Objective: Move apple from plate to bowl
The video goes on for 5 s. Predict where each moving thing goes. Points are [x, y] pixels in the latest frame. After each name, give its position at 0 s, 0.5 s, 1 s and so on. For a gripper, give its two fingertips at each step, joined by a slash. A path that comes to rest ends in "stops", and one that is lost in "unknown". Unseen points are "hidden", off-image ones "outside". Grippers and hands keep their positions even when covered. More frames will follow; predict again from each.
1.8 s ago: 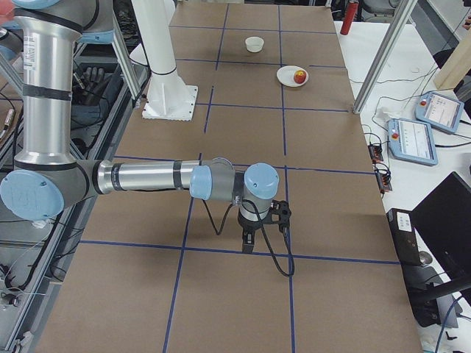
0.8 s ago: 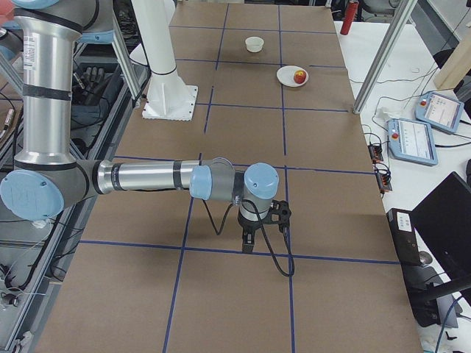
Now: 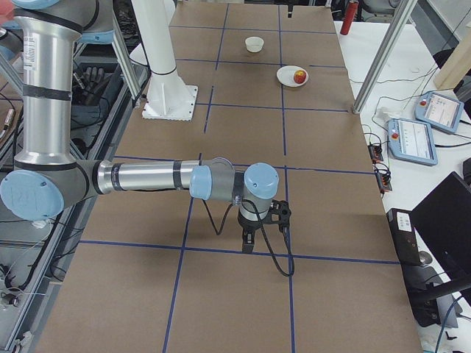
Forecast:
red and yellow apple: [300, 76] [300, 76] [300, 76] [300, 76] [300, 76] [300, 76] [300, 76] [292, 66] [282, 53] [271, 41] [258, 37]
right gripper: [290, 18]/[289, 14] [295, 38]/[294, 33] [299, 57]/[299, 53] [302, 73]/[301, 68] [301, 78]/[300, 73] [301, 81]/[299, 76] [302, 81]/[300, 75] [293, 70]/[292, 65] [282, 57]/[281, 52] [271, 45]/[270, 40] [258, 41]/[257, 36]

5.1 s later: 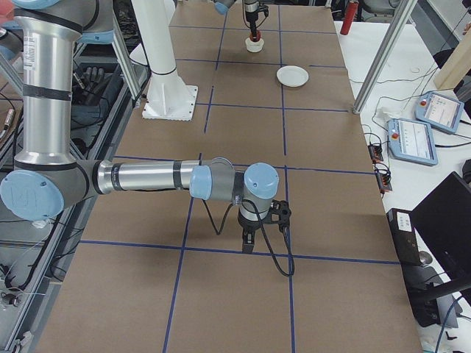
right gripper: [255, 40]/[254, 35] [254, 41]/[253, 36] [254, 42]/[253, 36] [257, 37]/[256, 32] [267, 24]/[266, 20] outside outside outside outside outside outside

